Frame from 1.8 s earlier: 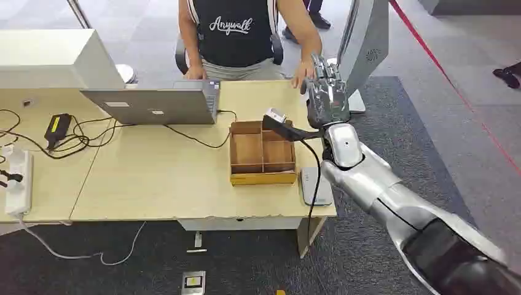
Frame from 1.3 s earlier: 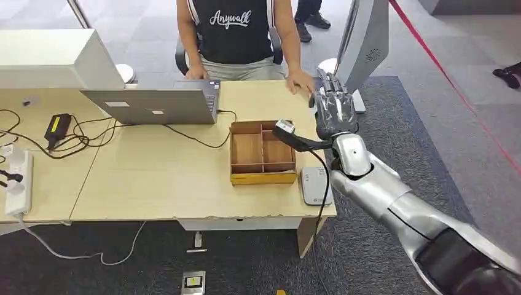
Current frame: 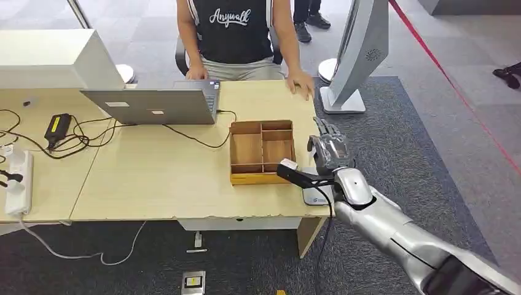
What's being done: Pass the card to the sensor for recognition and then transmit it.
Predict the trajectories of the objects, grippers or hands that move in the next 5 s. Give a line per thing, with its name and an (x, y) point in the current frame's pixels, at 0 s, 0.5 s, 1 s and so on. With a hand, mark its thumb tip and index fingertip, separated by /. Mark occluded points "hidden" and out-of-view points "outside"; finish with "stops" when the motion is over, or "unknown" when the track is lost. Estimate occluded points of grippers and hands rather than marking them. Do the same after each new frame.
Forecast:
white ID card: (315, 152) (312, 166) (310, 174) (310, 175) (316, 171) (325, 164) (330, 120) (306, 98) hidden hidden hidden
five-fingered robot hand: (311, 149)/(313, 140) (312, 160)/(315, 151) (314, 167)/(316, 158) (315, 169)/(318, 161) (319, 166)/(322, 158) (323, 159)/(326, 150) (327, 114)/(331, 105) (301, 97)/(304, 86) (274, 94)/(275, 82) stops
human hand on the right: (293, 93)/(306, 99) (293, 93)/(306, 99) (293, 93)/(306, 99) (293, 93)/(306, 99) (293, 93)/(306, 99) (293, 93)/(306, 99) (301, 50)/(318, 54) (293, 64)/(309, 71) (274, 78)/(282, 84) (273, 82)/(283, 87) (273, 86)/(283, 91)

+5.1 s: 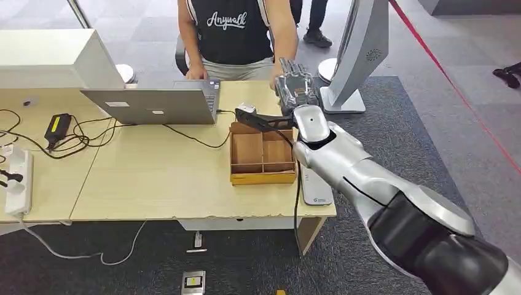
five-fingered robot hand: (278, 93)/(278, 81) (276, 95)/(280, 70) (273, 93)/(284, 55) (276, 113)/(289, 72) (281, 149)/(292, 110) (278, 171)/(282, 130) (271, 183)/(263, 140) (265, 190)/(247, 146) (257, 198)/(242, 153) (250, 205)/(236, 161) (252, 203)/(238, 161)
human hand on the right: (273, 86)/(283, 91) (277, 85)/(287, 90) (287, 76)/(298, 81) (293, 77)/(305, 82) (294, 88)/(308, 93) (294, 92)/(309, 98) stops

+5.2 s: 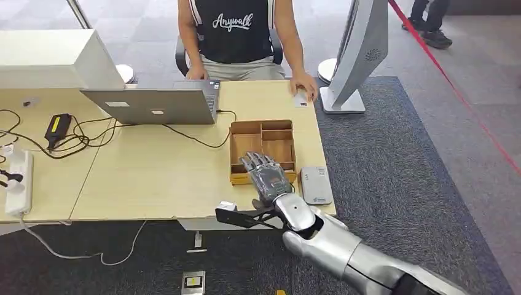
brown patterned card: hidden hidden hidden hidden hidden hidden hidden hidden (274, 169) (272, 153) (266, 129)
five-fingered robot hand: (253, 201)/(241, 159) (270, 187)/(262, 144) (281, 186)/(275, 144) (283, 187)/(277, 146) (278, 190)/(272, 149) (273, 191)/(266, 149) (273, 191)/(267, 149) (276, 179)/(272, 161) (277, 174)/(274, 163) (274, 155)/(272, 144) (268, 128)/(266, 115)
human hand on the right: (294, 95)/(309, 101) (294, 95)/(309, 101) (295, 95)/(310, 101) (295, 95)/(310, 101) (295, 95)/(310, 101) (295, 95)/(310, 101) (295, 95)/(310, 101) (295, 95)/(310, 101) (295, 95)/(310, 101) (291, 77)/(306, 84) (282, 50)/(295, 61)

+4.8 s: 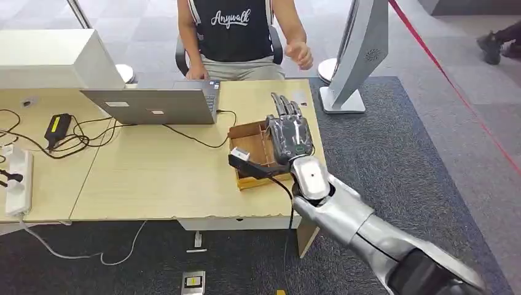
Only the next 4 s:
brown patterned card: (269, 132) (262, 124) (258, 103) (262, 95) (268, 96) hidden hidden hidden (280, 101)
five-fingered robot hand: (270, 131)/(269, 119) (264, 122)/(262, 109) (259, 100)/(256, 87) (263, 91)/(260, 78) (269, 92)/(267, 79) (266, 103)/(270, 71) outside outside outside
human hand on the left: (207, 78)/(202, 83) (207, 78)/(202, 83) (207, 78)/(202, 83) (207, 78)/(202, 83) (207, 78)/(202, 83) (207, 78)/(202, 83) (213, 75)/(210, 79) (223, 69)/(224, 73) (233, 63)/(238, 67)
human hand on the right: (287, 53)/(300, 62) (275, 45)/(287, 59) (272, 51)/(286, 64) (271, 64)/(282, 73) (272, 75)/(282, 82) (276, 79)/(285, 84) (280, 82)/(290, 88) (282, 86)/(294, 94) (284, 90)/(299, 100)

